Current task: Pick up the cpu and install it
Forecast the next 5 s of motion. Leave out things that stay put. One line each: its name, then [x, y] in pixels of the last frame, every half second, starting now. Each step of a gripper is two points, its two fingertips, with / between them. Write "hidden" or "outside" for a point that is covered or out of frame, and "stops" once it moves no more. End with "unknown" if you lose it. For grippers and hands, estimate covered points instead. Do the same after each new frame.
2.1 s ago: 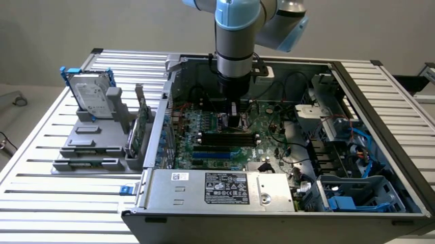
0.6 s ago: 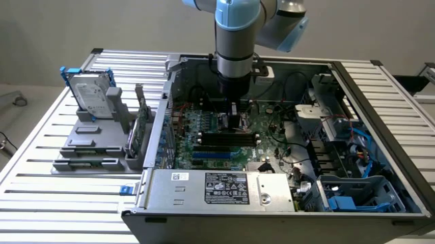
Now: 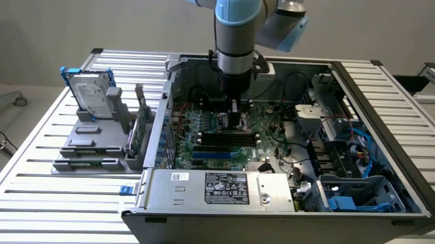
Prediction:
gripper: [233, 128]/[231, 112] [233, 125]/[232, 112] [233, 120]/[233, 114] [230, 116]/[230, 115] [223, 112]/[223, 112] [218, 109]/[218, 109] [218, 109]/[218, 109] [218, 109]/[218, 109] [219, 109]/[219, 109] [225, 110]/[225, 110] [234, 109]/[234, 109]

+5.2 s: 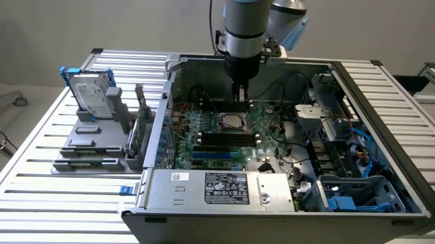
gripper: [238, 108]/[238, 107] [247, 105]/[247, 105] [256, 104]/[256, 104] [265, 104]/[265, 104] [272, 105]/[272, 104] [271, 107]/[271, 107] [271, 109]/[271, 109] [270, 112]/[270, 112] [266, 112]/[266, 112] [262, 111]/[262, 111] [257, 111]/[257, 111]

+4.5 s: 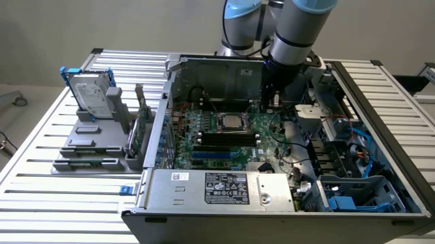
metal CPU socket retention frame: [251, 114] [249, 113] [245, 113] [232, 121] stops
gripper: [262, 111]/[262, 111] [257, 111]/[257, 111] [252, 111]/[252, 111] [247, 111]/[247, 111] [243, 112]/[243, 112] [237, 113]/[237, 113] [230, 114]/[230, 114] [226, 115]/[226, 114] [224, 115]/[224, 115] stops

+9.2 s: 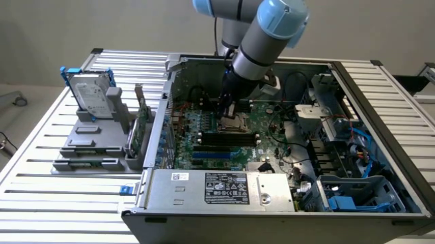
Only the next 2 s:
gripper: [218, 117]/[218, 117] [216, 116]/[216, 116] [212, 115]/[212, 115] [208, 113]/[208, 113] [204, 112]/[204, 111]

